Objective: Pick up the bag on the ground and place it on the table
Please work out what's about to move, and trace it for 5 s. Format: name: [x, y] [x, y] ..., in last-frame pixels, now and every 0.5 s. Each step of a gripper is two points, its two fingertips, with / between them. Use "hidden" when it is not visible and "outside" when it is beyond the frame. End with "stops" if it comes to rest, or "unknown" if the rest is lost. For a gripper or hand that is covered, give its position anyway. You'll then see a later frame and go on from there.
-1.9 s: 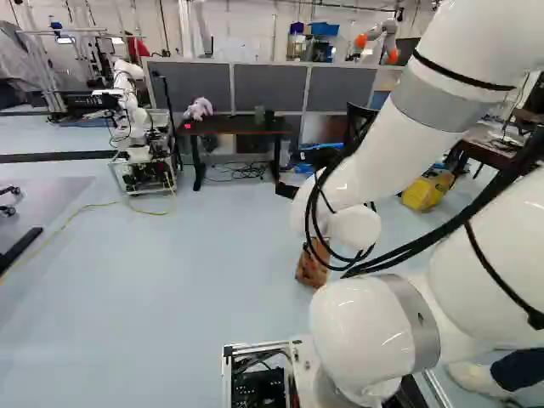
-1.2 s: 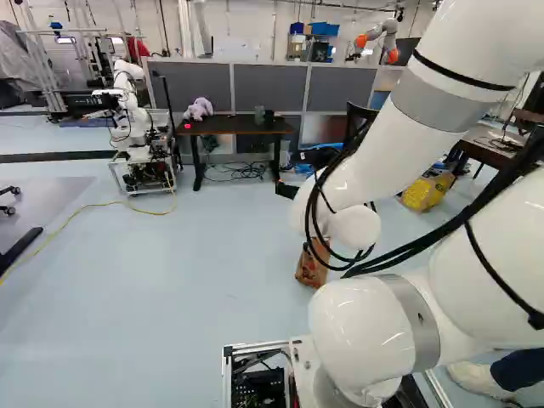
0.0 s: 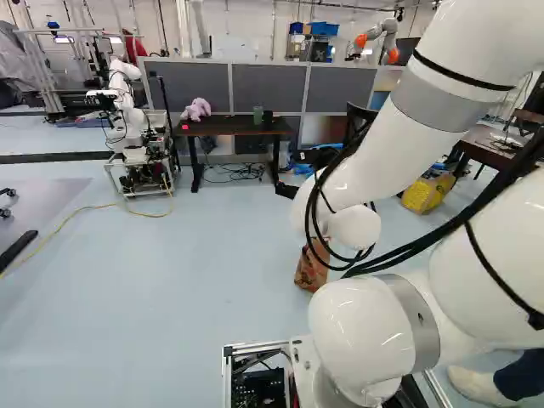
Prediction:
brown paper bag: [312, 263] [306, 269] [293, 273] [285, 276] stops
robot's right gripper: [281, 183]/[318, 182] [281, 183]/[318, 182] [281, 183]/[318, 182] [281, 182]/[318, 181] [279, 178]/[315, 177] [274, 172]/[308, 171] [269, 178]/[300, 176] [265, 184]/[295, 183] [263, 192]/[291, 190] [261, 200]/[288, 199] [260, 210]/[286, 210]

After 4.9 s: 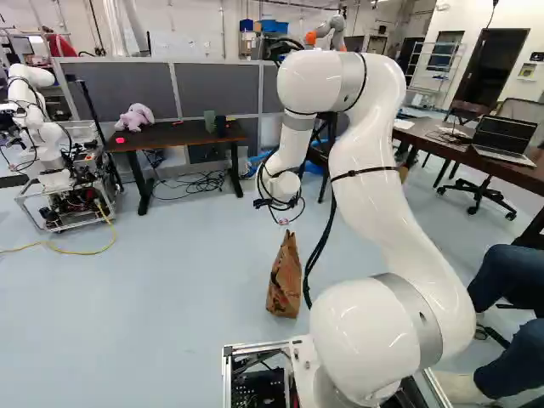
robot's right gripper: [260, 208]/[286, 207] [260, 220]/[287, 221] [261, 231]/[288, 233] [262, 238]/[289, 240] [262, 245]/[288, 248] [262, 251]/[287, 257] [262, 255]/[286, 263] [263, 261]/[287, 269] [268, 266]/[292, 275] [273, 270]/[287, 275] [279, 273]/[280, 273]

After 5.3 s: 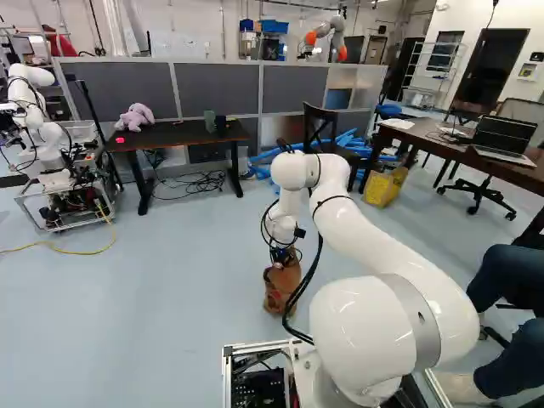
brown paper bag: [282, 281] [275, 281] [272, 284] [271, 286] [270, 287] [269, 288] [269, 289] [269, 290] [270, 290] [270, 288] [272, 281]

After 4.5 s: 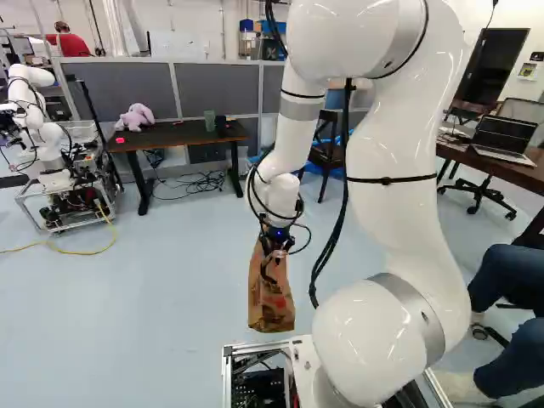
brown paper bag: [270, 288] [272, 281] [274, 272] [274, 258] [273, 248] [273, 243] [273, 238] [274, 236] [275, 231] [274, 223] [274, 216]
robot's right gripper: [272, 267]/[274, 268] [275, 262]/[277, 263] [277, 253]/[279, 253] [278, 240]/[279, 240] [278, 231]/[280, 231] [278, 223]/[280, 223] [279, 218]/[280, 219] [280, 214]/[282, 214] [281, 207]/[283, 208] [281, 197]/[283, 198] [281, 187]/[283, 187]

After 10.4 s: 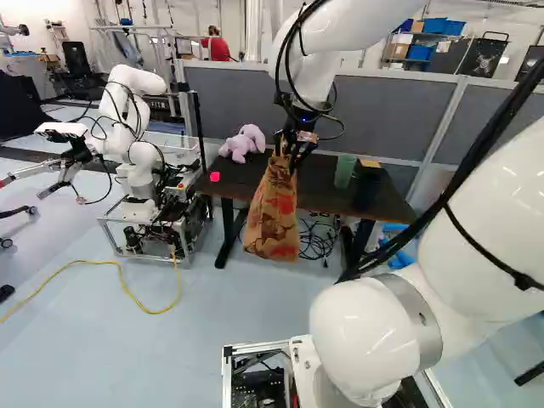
brown paper bag: [273, 209] [272, 201] [271, 194] [271, 182] [271, 174] [272, 173] [272, 173] [273, 173] [271, 172] [270, 170] [269, 166]
robot's right gripper: [281, 183]/[283, 184] [280, 181]/[282, 181] [279, 170]/[282, 170] [279, 157]/[281, 157] [279, 149]/[282, 149] [279, 149]/[282, 149] [279, 149]/[282, 149] [279, 149]/[282, 149] [279, 149]/[282, 149] [279, 146]/[281, 147] [276, 144]/[278, 145]

